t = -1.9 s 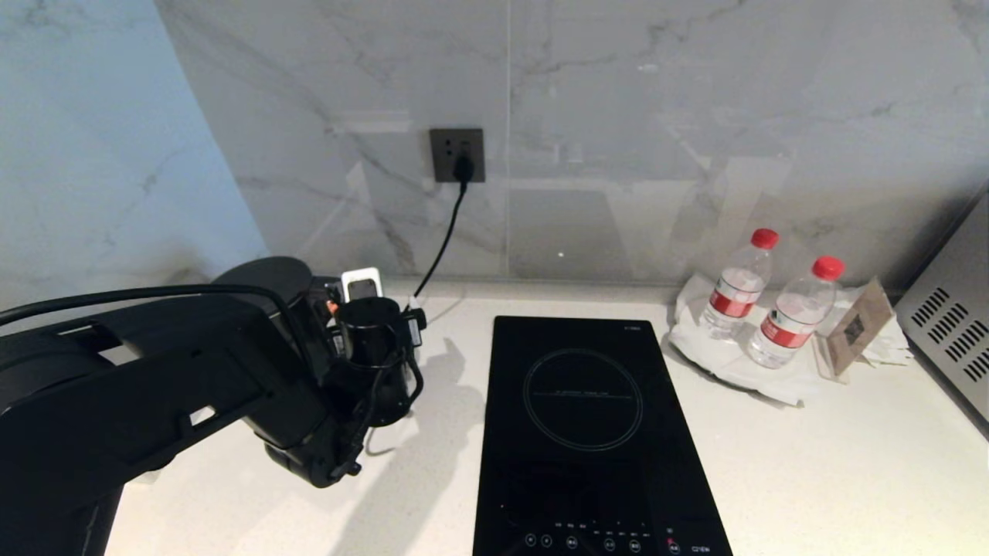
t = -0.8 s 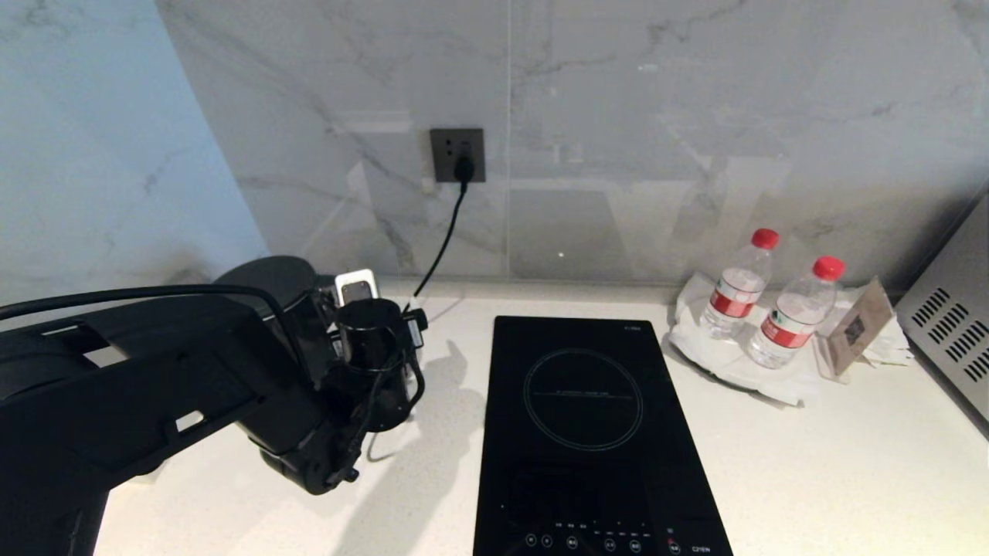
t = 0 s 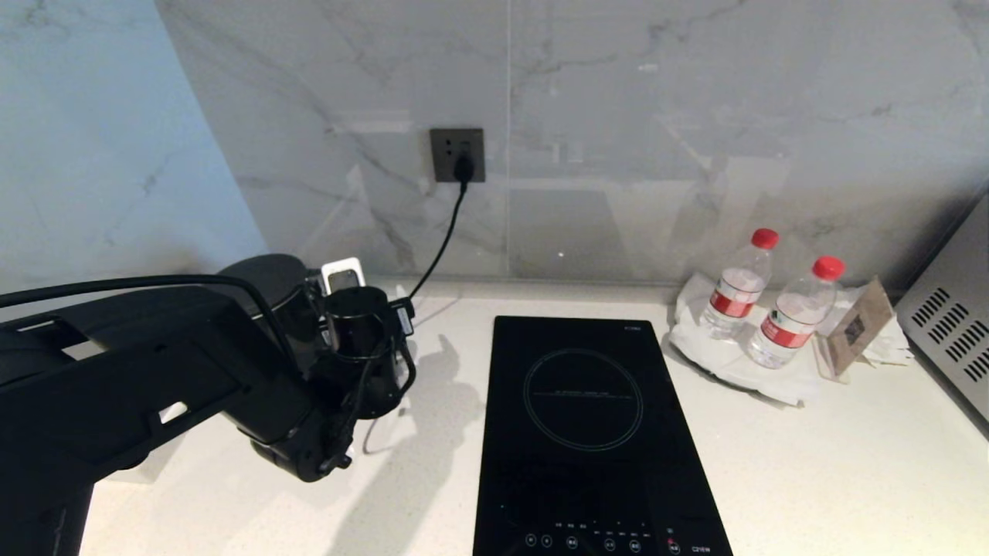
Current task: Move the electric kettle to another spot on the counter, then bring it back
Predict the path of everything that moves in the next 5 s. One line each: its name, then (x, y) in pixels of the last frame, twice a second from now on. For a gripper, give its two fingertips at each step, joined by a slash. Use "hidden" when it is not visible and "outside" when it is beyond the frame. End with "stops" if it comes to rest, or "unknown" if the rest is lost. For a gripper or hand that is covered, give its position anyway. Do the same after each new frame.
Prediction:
robot's left gripper: (333, 304)/(397, 284) (369, 301)/(381, 298) (367, 295)/(380, 292) (363, 279)/(376, 276) (373, 299)/(386, 296) (382, 315)/(394, 312) (369, 322)/(403, 313) (355, 326)/(413, 310) (365, 345)/(431, 326) (355, 346)/(426, 321) (362, 342)/(434, 312)

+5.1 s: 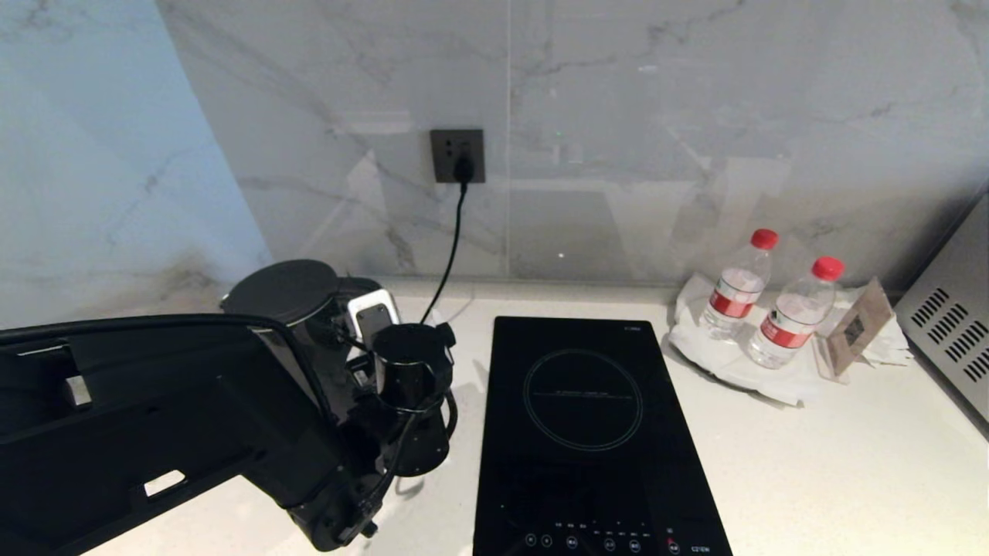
robot's left gripper: (363, 337)/(434, 307) (351, 329)/(419, 300) (346, 325)/(417, 296) (364, 344)/(438, 316) (378, 336)/(453, 310) (366, 327)/(440, 300) (372, 319)/(445, 292) (367, 317)/(436, 290) (363, 314)/(432, 287) stops

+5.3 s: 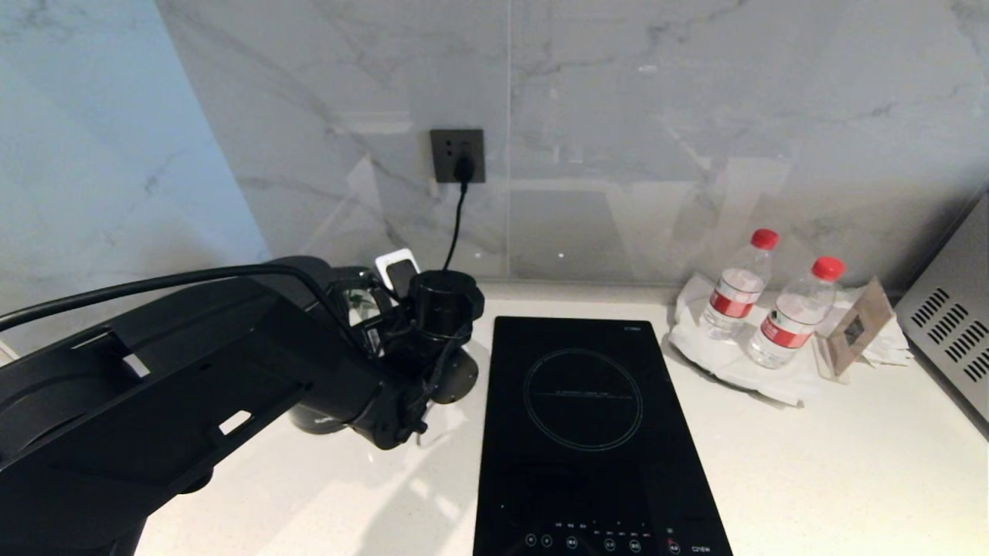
robot's left gripper: (357, 309)/(424, 282) (355, 308)/(421, 280) (359, 305)/(425, 278) (365, 303)/(432, 278) (371, 300)/(437, 276) (377, 298)/(443, 274) (373, 300)/(437, 277) (377, 297)/(441, 275) (380, 298)/(436, 278) (397, 286)/(407, 283) (392, 285)/(403, 281)

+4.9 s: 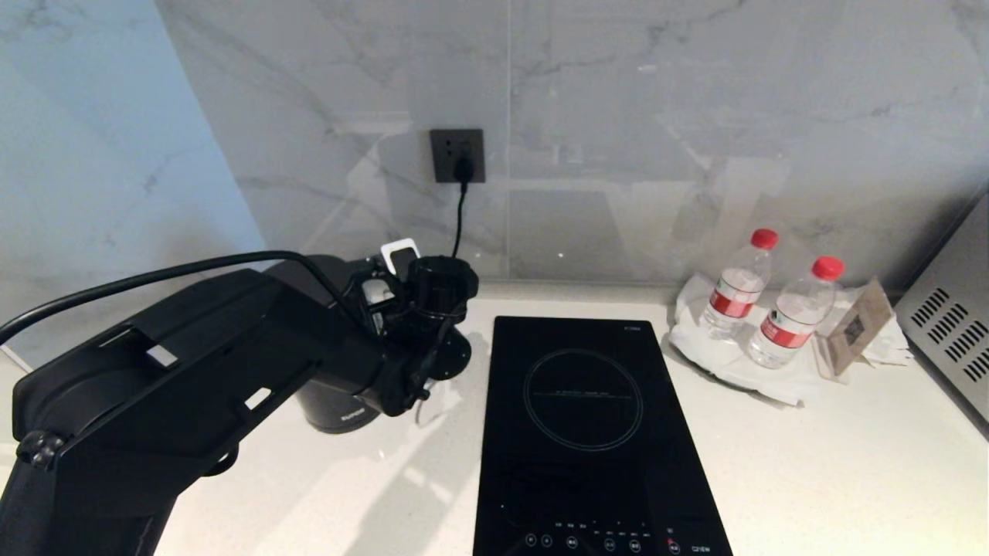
black electric kettle: (320, 341) (323, 330) (316, 334) (302, 341) (277, 354) (264, 362) (266, 359) (269, 359) (272, 361) (271, 369) (260, 389)
robot's left gripper: (393, 287)/(404, 283) (383, 266)/(395, 262) (376, 265)/(388, 261) (370, 275)/(383, 271) (341, 292)/(356, 287) (325, 290)/(340, 285) (330, 285)/(345, 281) (342, 287)/(357, 283) (342, 287)/(357, 282) (342, 297)/(357, 294) (339, 319)/(355, 315)

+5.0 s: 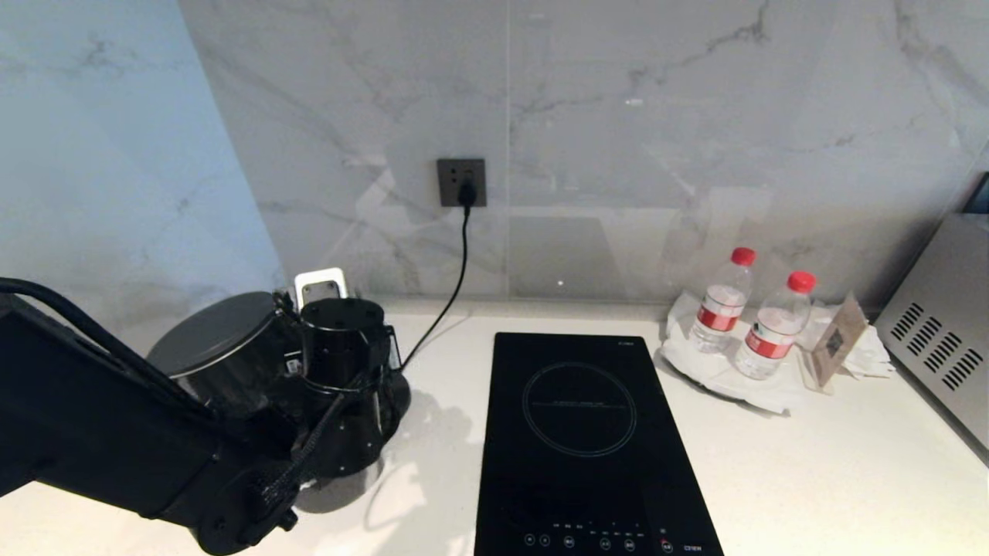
black electric kettle: (260, 389) (256, 387) (253, 385) (246, 393) (221, 420) (209, 427) (213, 426) (209, 426) (202, 422) (193, 418) (186, 423)
robot's left gripper: (339, 319)/(355, 315) (334, 312)/(350, 308) (336, 314)/(351, 311) (333, 324)/(349, 320) (314, 346)/(330, 343) (301, 355)/(318, 351) (302, 352)/(320, 348) (299, 352)/(317, 348) (290, 349)/(308, 345) (272, 343)/(289, 338) (249, 344)/(265, 338)

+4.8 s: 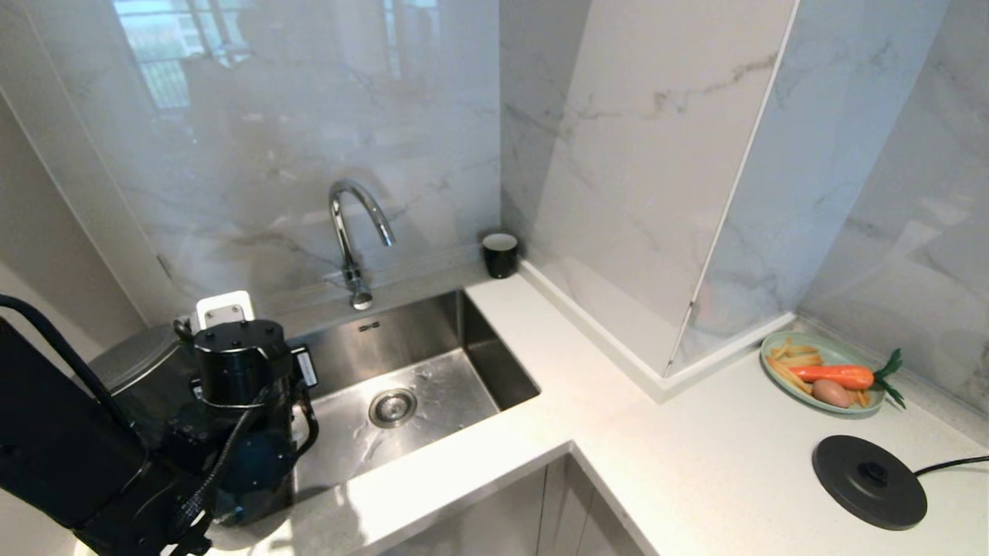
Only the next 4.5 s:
black electric kettle: (189, 420) (183, 426) (177, 433) (171, 440) (166, 448) (160, 456) (157, 459) (156, 459) (156, 459) (162, 447)
robot's left gripper: (254, 344)/(271, 339) (242, 349)/(258, 344) (231, 364)/(247, 359) (222, 376)/(238, 372) (224, 408)/(240, 403) (224, 418)/(240, 413) (205, 429)/(267, 412) (201, 449)/(283, 424) (193, 462)/(282, 434) (193, 460)/(285, 431)

